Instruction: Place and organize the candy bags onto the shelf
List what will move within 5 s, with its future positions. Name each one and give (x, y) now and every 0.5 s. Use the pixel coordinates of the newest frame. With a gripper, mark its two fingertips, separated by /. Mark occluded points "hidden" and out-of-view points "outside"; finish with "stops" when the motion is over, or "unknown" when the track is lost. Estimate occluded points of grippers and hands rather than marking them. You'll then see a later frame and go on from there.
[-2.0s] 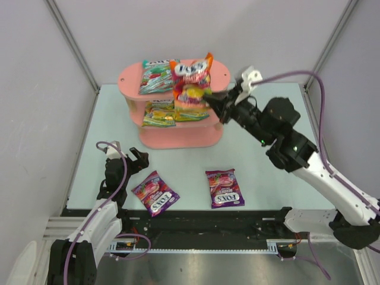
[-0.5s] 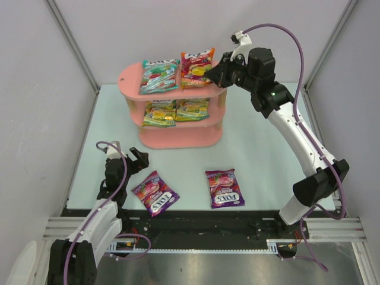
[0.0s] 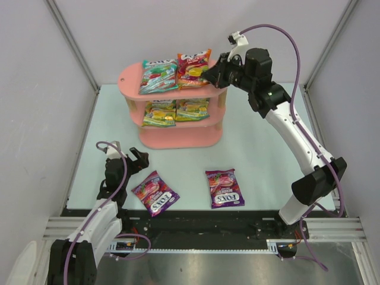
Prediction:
orange Fox's fruits candy bag: (193, 70) (192, 71) (194, 72) (196, 73) (197, 73) (196, 73) (194, 73) (194, 74) (194, 74) (195, 76) (196, 77)
robot's right gripper: (203, 74)/(203, 74) (196, 74)/(204, 71) (217, 80)/(232, 77) (206, 113)/(220, 105) (239, 69)/(239, 69) (218, 69)/(218, 69) (210, 73)/(210, 73) (212, 44)/(212, 44) (187, 56)/(187, 56) (189, 62)/(189, 62) (189, 56)/(189, 56)

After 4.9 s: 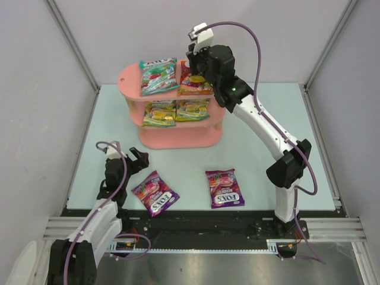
robot's right gripper: (187, 54)/(187, 54) (197, 65)/(197, 65) (193, 66)/(193, 66) (190, 62)/(190, 62) (161, 54)/(161, 54) (155, 67)/(155, 67) (156, 70)/(156, 70) (161, 59)/(161, 59) (168, 141)/(168, 141) (171, 191)/(178, 179) (162, 198)/(163, 197)

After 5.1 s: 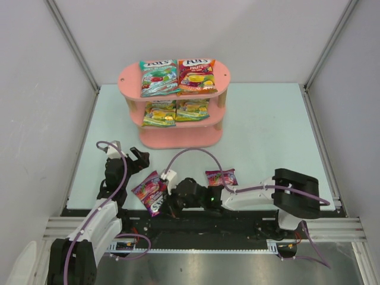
purple Fox's berries candy bag: (156, 193) (156, 193) (156, 193) (156, 191) (156, 189) (156, 187) (154, 185) (154, 182) stops
robot's right gripper: (159, 209)/(159, 209) (146, 213)/(146, 213) (146, 213)/(146, 213) (153, 212)/(153, 212) (164, 208)/(164, 208) (167, 203)/(167, 203) (173, 192)/(173, 192) (175, 179)/(175, 179) (174, 171)/(174, 171) (222, 167)/(222, 167) (251, 186)/(251, 186)

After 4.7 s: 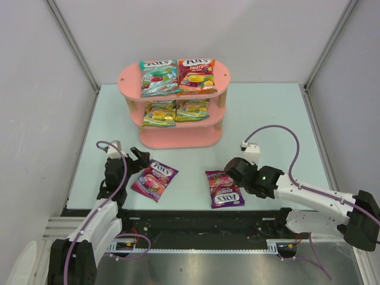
purple Fox's berries candy bag: (224, 188) (224, 188) (219, 187) (212, 187) (209, 184) (210, 180) (212, 175) stops
robot's left gripper: (133, 159)/(148, 153) (133, 159)/(148, 153) (133, 159)/(148, 153) (133, 159)/(148, 153) (133, 159)/(148, 153) (133, 159)/(148, 153) (133, 159)/(148, 153) (143, 155)/(158, 152) (177, 181)/(193, 182) (198, 185)/(214, 185) (206, 190)/(223, 189)
robot's right gripper: (240, 176)/(240, 176) (249, 193)/(249, 193) (233, 198)/(233, 198) (214, 203)/(214, 203) (199, 199)/(199, 199) (197, 182)/(197, 182) (203, 165)/(203, 165) (234, 155)/(240, 156) (230, 164)/(240, 166) (227, 170)/(236, 172) (225, 173)/(231, 174)

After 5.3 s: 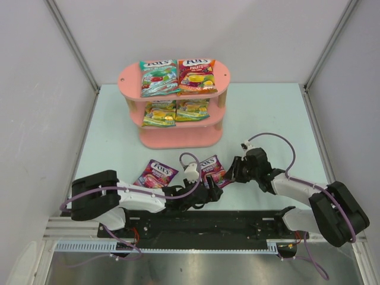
purple Fox's berries candy bag: (212, 175) (211, 175) (210, 175) (209, 176) (205, 165) (200, 155) (197, 144) (197, 133) (198, 129) stops
robot's left gripper: (207, 192)/(222, 191) (200, 193)/(215, 190) (201, 191)/(213, 189) (204, 191)/(205, 190) (199, 189)/(199, 189) (195, 177)/(195, 177) (189, 156)/(189, 156) (191, 144)/(191, 144) (192, 142)/(192, 142) (191, 140)/(191, 140) (186, 138)/(195, 139)
robot's right gripper: (224, 176)/(228, 177) (222, 178)/(227, 178) (220, 179)/(226, 180) (222, 181)/(222, 181) (215, 181)/(215, 181) (213, 169)/(213, 169) (207, 148)/(207, 148) (208, 140)/(208, 140) (209, 137)/(209, 137) stops

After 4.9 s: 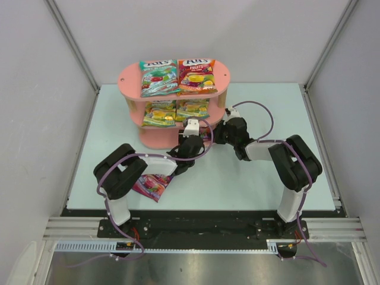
purple Fox's berries candy bag: (154, 180) (154, 180) (154, 180) (154, 180) (154, 180) (154, 180) (154, 180) (154, 180) (164, 179) (173, 181) (175, 182)
robot's left gripper: (186, 138)/(195, 138) (181, 142)/(193, 142) (179, 151)/(193, 152) (165, 158)/(178, 157) (155, 168)/(168, 164) (144, 174)/(157, 169) (140, 173)/(154, 168) (138, 173)/(152, 168) (139, 173)/(153, 168) (150, 176)/(164, 174) (157, 187)/(170, 186)
robot's right gripper: (209, 135)/(209, 135) (209, 135)/(209, 135) (208, 135)/(210, 135) (208, 138)/(216, 138) (202, 156)/(213, 155) (174, 190)/(184, 189) (154, 190)/(164, 192) (156, 192)/(157, 192) (166, 189)/(166, 189) (186, 188)/(187, 188) (185, 197)/(196, 193)

